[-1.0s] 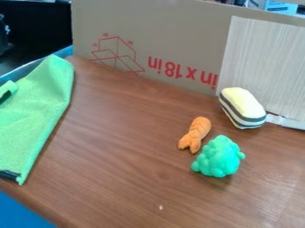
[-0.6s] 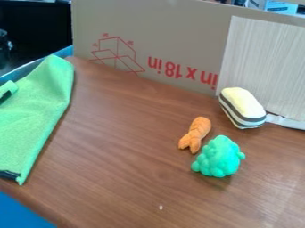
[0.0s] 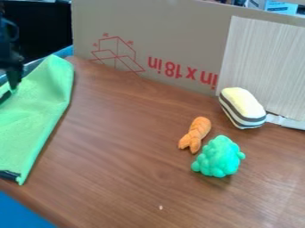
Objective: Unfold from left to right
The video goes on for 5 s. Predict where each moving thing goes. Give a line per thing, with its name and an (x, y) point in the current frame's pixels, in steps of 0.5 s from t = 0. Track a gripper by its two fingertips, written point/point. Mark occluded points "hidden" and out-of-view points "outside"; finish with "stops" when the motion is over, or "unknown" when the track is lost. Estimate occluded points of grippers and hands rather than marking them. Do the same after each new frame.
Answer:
green cloth with black tape: (29, 114) (29, 114) (29, 114) (29, 114) (28, 115) (28, 113) (36, 114) (44, 114) (55, 117) (68, 120) (75, 122)
black robot gripper: (0, 96)/(14, 89) (0, 101)/(11, 94) (0, 106)/(8, 100) (1, 104)/(7, 99) (0, 101)/(4, 96) (15, 77)/(21, 74) (63, 77)/(69, 75) (111, 76)/(118, 76) (126, 79)/(138, 81) (133, 84)/(152, 87) (137, 87)/(160, 90)

